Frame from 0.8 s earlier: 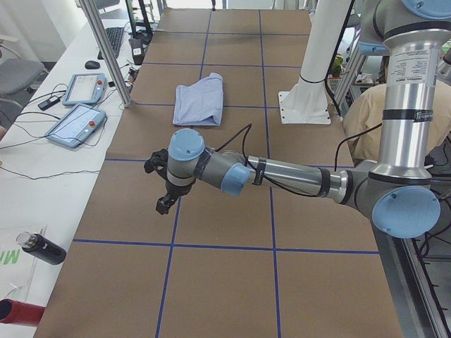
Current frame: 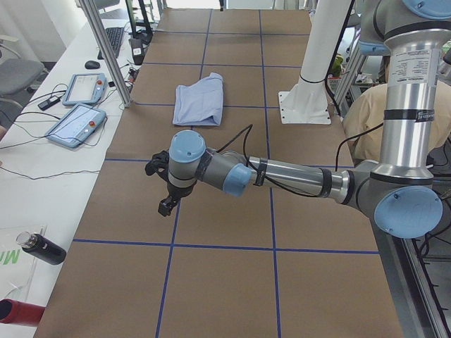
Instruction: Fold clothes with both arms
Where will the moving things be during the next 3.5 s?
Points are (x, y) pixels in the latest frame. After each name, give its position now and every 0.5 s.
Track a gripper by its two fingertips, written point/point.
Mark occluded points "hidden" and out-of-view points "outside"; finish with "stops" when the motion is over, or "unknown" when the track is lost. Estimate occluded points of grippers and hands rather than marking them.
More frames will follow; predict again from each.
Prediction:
robot's left gripper: (168, 213)/(185, 195) (170, 219)/(186, 200) (171, 225)/(187, 204) (179, 224)/(193, 202) (182, 225)/(195, 202) (183, 221)/(196, 198) (179, 216)/(193, 194) (175, 211)/(189, 189)

